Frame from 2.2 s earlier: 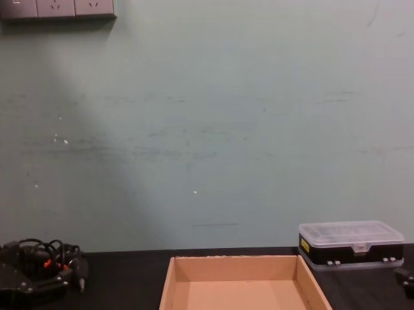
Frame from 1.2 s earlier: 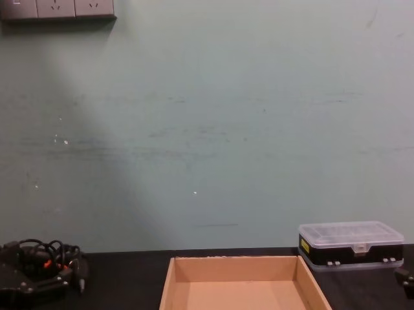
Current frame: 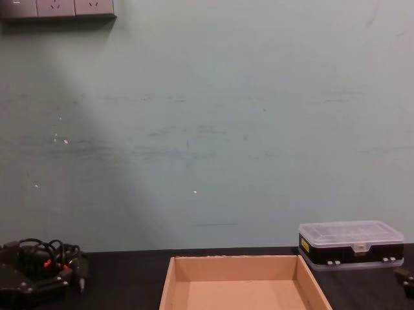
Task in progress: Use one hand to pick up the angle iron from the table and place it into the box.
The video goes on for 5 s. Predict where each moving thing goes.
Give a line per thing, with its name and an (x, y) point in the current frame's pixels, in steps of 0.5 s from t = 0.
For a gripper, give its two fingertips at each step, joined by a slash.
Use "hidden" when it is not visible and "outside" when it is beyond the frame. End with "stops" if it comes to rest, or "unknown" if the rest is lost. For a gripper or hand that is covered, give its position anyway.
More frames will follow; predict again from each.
robot's right gripper: (400, 277)/outside (399, 273)/outside (408, 249)/outside outside outside outside outside outside outside outside outside

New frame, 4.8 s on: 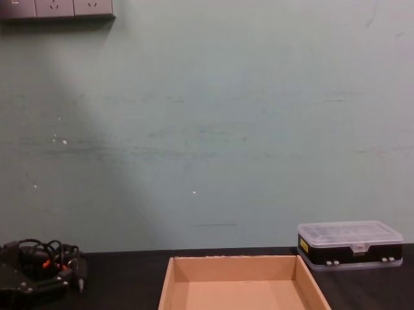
silver angle bracket: hidden hidden hidden hidden (242, 240) (239, 276) (239, 285) (242, 296) stops
robot's right gripper: outside outside (328, 199)/(336, 184) (251, 205)/(263, 193) (228, 246)/(241, 234) (226, 285)/(239, 271) (225, 288)/(238, 274) (219, 296)/(244, 268) (218, 297)/(246, 267) (230, 260)/(259, 231) (291, 295)/(312, 252)

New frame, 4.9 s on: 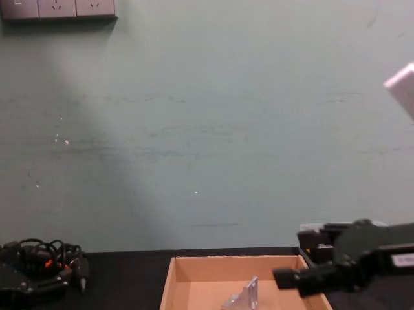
silver angle bracket: hidden hidden hidden hidden hidden hidden hidden hidden hidden (270, 251) (272, 243)
robot's right gripper: (278, 280)/(301, 242) outside/(340, 305) outside outside outside outside outside outside outside (264, 282)/(274, 264) (258, 232)/(270, 221)

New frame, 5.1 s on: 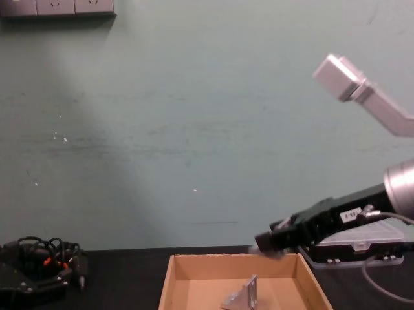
silver angle bracket: (273, 241) (279, 276) (277, 286) (275, 295) (276, 299) (277, 302) (278, 306) (278, 306) hidden hidden (278, 306)
robot's right gripper: (262, 245)/(274, 234) (268, 280)/(280, 267) (263, 298)/(274, 283) (263, 302)/(273, 287) (257, 308)/(278, 280) (255, 308)/(279, 276) (240, 262)/(264, 232) (230, 268)/(250, 232) outside/(206, 262) outside outside

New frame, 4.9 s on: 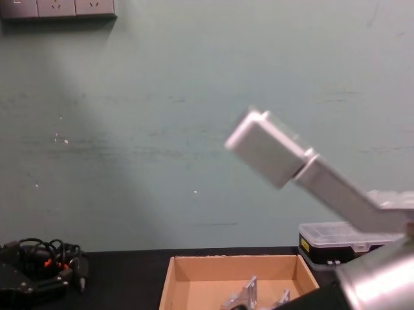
silver angle bracket: hidden hidden hidden hidden hidden hidden hidden (166, 303) (192, 288) (218, 273) (214, 288)
robot's right gripper: outside outside outside outside outside outside outside (164, 269)/(167, 265) (201, 243)/(204, 240) (212, 270)/(214, 267) (209, 295)/(211, 291)

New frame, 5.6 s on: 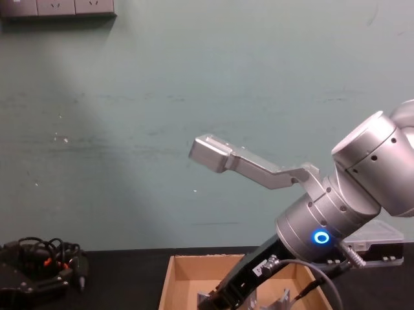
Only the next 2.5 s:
robot's right gripper: (204, 309)/(207, 306) outside/(207, 306) outside/(210, 301) (188, 301)/(213, 268) (219, 269)/(252, 245) (253, 289)/(291, 255)

